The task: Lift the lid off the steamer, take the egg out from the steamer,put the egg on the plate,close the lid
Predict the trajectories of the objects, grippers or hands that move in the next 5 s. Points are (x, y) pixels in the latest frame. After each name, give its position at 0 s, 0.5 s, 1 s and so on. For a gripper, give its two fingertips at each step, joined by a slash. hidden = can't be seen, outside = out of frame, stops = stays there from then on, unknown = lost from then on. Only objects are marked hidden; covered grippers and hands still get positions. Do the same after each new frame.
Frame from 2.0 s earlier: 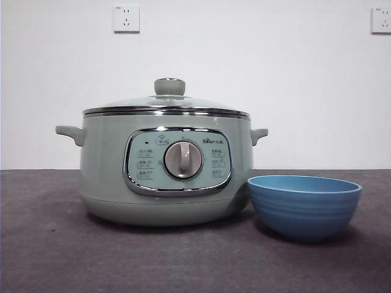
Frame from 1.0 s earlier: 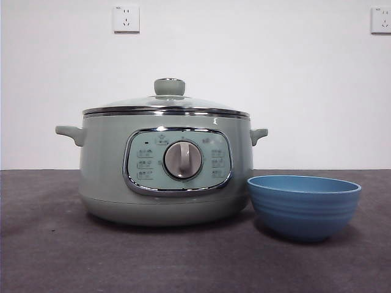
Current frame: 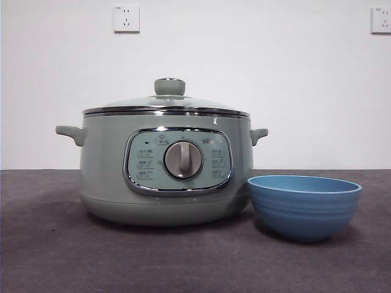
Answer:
glass lid with green knob: (167, 103) (167, 103) (167, 103) (167, 103) (167, 103) (167, 103) (167, 103) (155, 83) hidden hidden hidden
left gripper: outside outside outside (117, 24)/(153, 17) (142, 75)/(182, 72) (156, 95)/(191, 95) (159, 95)/(189, 95) (146, 68)/(179, 68) outside outside outside
right gripper: outside outside outside outside outside outside outside outside (284, 0)/(318, 15) (170, 41)/(219, 73) (144, 134)/(194, 149)

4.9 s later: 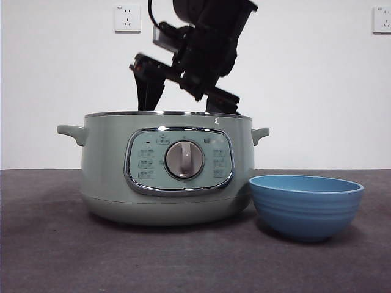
glass lid with green knob: hidden hidden hidden hidden hidden hidden hidden hidden (121, 34) (164, 88) (168, 99)
brown egg: hidden hidden hidden (183, 75) (307, 17) (305, 129) (303, 199) hidden hidden hidden hidden
left gripper: outside outside outside outside outside outside outside outside outside (155, 74)/(187, 74) (159, 89)/(191, 89)
right gripper: (143, 129)/(194, 145) (148, 151)/(192, 162) (153, 160)/(185, 167) (168, 72)/(197, 81) (290, 16)/(323, 22) (285, 133)/(318, 136) (282, 209)/(316, 210) (285, 140)/(326, 149) (290, 30)/(337, 51) outside outside

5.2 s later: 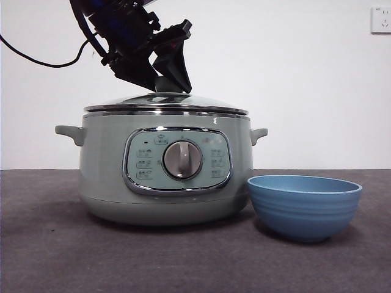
left gripper: (158, 92)/(190, 92) (158, 94)/(190, 94) (153, 74)/(197, 63) outside outside outside outside outside outside outside outside

